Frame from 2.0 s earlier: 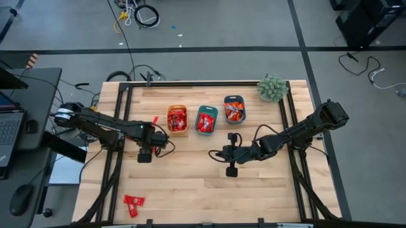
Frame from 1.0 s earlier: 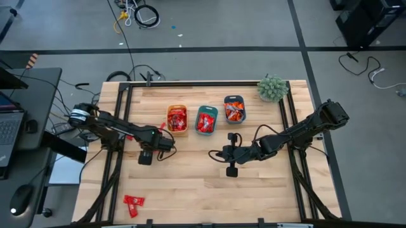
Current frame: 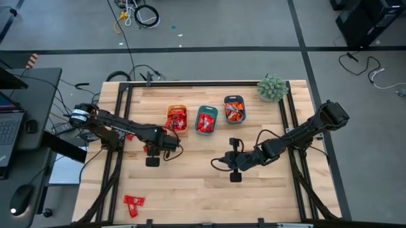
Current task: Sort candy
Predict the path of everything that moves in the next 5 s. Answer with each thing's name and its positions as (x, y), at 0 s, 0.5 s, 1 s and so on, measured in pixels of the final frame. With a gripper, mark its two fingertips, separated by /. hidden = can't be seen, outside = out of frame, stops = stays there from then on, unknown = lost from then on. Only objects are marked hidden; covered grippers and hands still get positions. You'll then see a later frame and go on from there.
red wrapped candy: (151, 149) (151, 149) (151, 149) hidden (191, 132) (204, 122) stops
robot's left gripper: (155, 148)/(154, 151) (151, 143)/(152, 153) (154, 147)/(154, 151) (160, 149)/(160, 150) (190, 135)/(190, 135) (206, 118)/(206, 118) (202, 121)/(203, 122) (195, 116)/(197, 120) (163, 121)/(163, 121) (138, 132)/(139, 133) (134, 126)/(139, 131)

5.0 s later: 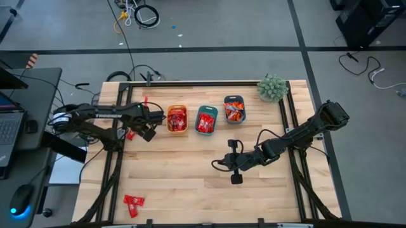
red wrapped candy: (133, 133) (133, 133) (133, 133) (134, 133) (147, 126) (169, 117) (196, 115) (207, 118) stops
robot's left gripper: (134, 126)/(139, 131) (131, 128)/(137, 132) (132, 128)/(139, 131) (135, 132)/(140, 134) (147, 127)/(150, 128) (170, 111)/(171, 111) (200, 112)/(200, 112) (208, 122)/(208, 122) (207, 121)/(209, 123) (202, 117)/(203, 120) (182, 148)/(182, 148)

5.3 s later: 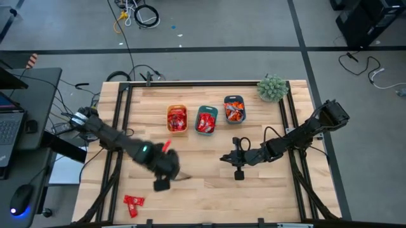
red wrapped candy: (134, 200) hidden hidden (134, 200) (140, 196) (154, 185) (165, 177) hidden (167, 175) (168, 175) hidden
red wrapped candy: (132, 208) hidden hidden hidden hidden hidden hidden hidden hidden (166, 171) (166, 171)
robot's left gripper: (166, 170)/(166, 170) (149, 200)/(149, 200) (138, 214)/(139, 215) (131, 215)/(136, 217) (125, 209)/(129, 211) (149, 186)/(149, 187) (160, 181)/(162, 183) (159, 177)/(167, 182) (157, 178)/(167, 183) (161, 177)/(164, 179) (178, 157)/(180, 160)

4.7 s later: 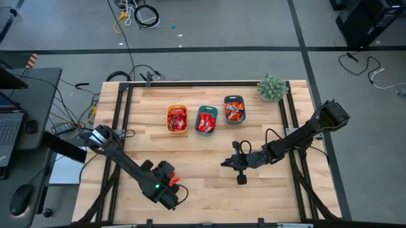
red wrapped candy: (168, 175) hidden hidden (209, 124) stops
robot's left gripper: (161, 172)/(164, 175) (190, 148)/(192, 150) (203, 116)/(204, 118) (203, 119)/(205, 120) (203, 120)/(207, 125) (196, 141)/(196, 142) (182, 161)/(182, 162) (172, 167)/(172, 167) (165, 174)/(165, 176) (168, 169)/(167, 179) (168, 167)/(166, 176)

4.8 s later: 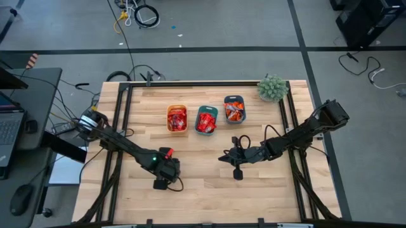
red wrapped candy: hidden hidden (196, 146) (207, 118) (206, 118) (205, 120) (205, 120) (205, 118) (201, 117) stops
robot's left gripper: (169, 165)/(168, 175) (171, 170)/(170, 176) (194, 150)/(194, 150) (206, 114)/(206, 114) (207, 112)/(208, 112) (210, 106)/(213, 110) (211, 104)/(211, 105) (200, 110)/(200, 110) (197, 115)/(197, 115) stops
robot's right gripper: (219, 159)/(219, 159) (219, 159)/(219, 159) (220, 161)/(220, 161) (220, 161)/(220, 161) (220, 161)/(220, 161) (220, 158)/(220, 158) (219, 129)/(219, 129) (216, 125)/(216, 125) (211, 121)/(211, 121) (214, 111)/(214, 111) (211, 110)/(211, 110)

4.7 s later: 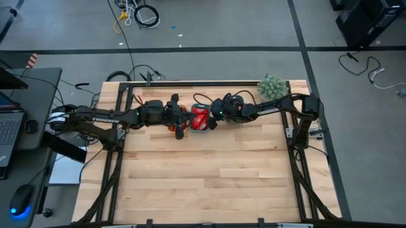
dark blue container of orange candies: (235, 110) (232, 112) (229, 114) (226, 117) (224, 118) stops
robot's left gripper: (197, 115)/(197, 115) (197, 115)/(197, 115) (197, 114)/(197, 114) (197, 115)/(197, 115) (197, 117)/(197, 117) (190, 122)/(190, 122) (183, 126)/(183, 126) (170, 125)/(170, 125) (161, 128)/(161, 128) (157, 125)/(157, 126) (159, 128)/(159, 128)
robot's right gripper: (211, 111)/(211, 111) (225, 104)/(225, 104) (245, 96)/(245, 96) (236, 111)/(236, 111) (234, 124)/(234, 124) (238, 125)/(238, 125) (238, 128)/(238, 128) (246, 122)/(246, 122) (250, 124)/(250, 124) stops

